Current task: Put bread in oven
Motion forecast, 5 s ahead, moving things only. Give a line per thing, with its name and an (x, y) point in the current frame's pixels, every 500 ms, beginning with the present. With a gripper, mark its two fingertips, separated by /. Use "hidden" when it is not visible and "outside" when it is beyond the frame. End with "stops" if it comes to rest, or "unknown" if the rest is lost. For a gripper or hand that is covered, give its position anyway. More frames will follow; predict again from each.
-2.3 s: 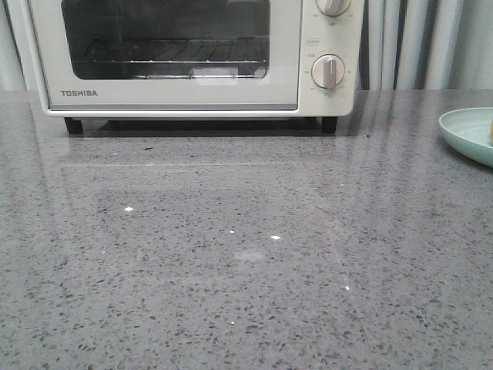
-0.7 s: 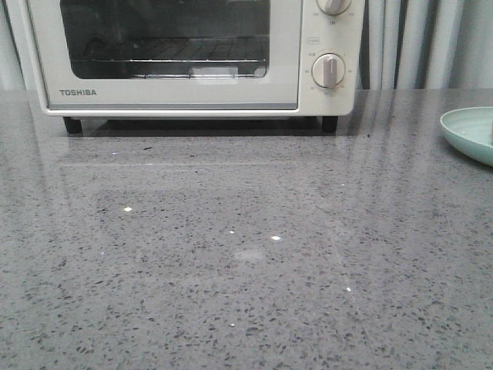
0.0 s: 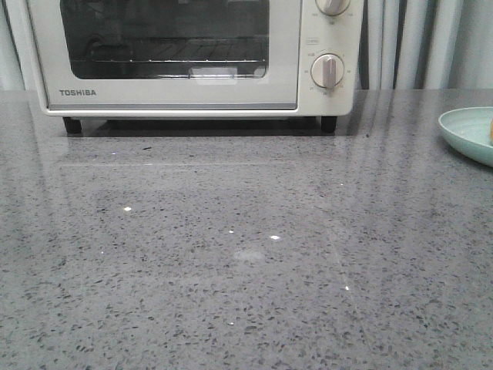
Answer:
oven door with glass window: (168, 37) (168, 37) (168, 37) (168, 37) (165, 39) (162, 41) (157, 122) (156, 139) stops

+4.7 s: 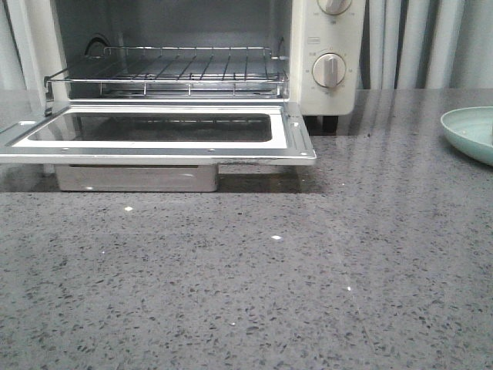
golden croissant: (491, 132) (491, 132) (491, 132) hidden hidden hidden (245, 38) (225, 23) (207, 27) (210, 32) (200, 40)
black gripper: outside outside (481, 77)/(491, 74) (485, 61)/(491, 62) (434, 44)/(441, 45) (345, 32)/(355, 31) (255, 21)/(269, 17) (197, 6)/(216, 4) (155, 20)/(193, 14) (151, 29)/(194, 21) (143, 41)/(182, 28)

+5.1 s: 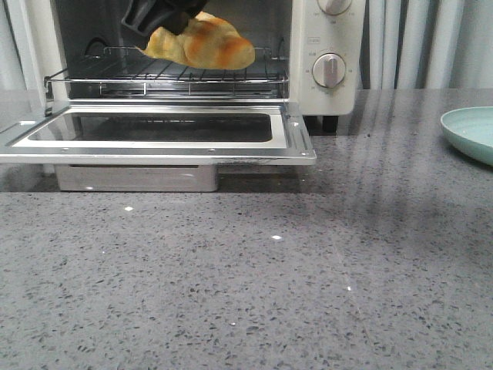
golden croissant: (196, 42) (203, 38) (194, 50) stops
black gripper: (140, 44)/(178, 30) (157, 45)/(193, 28) (149, 39)/(186, 26) (137, 44)/(174, 32) outside outside outside outside outside outside outside

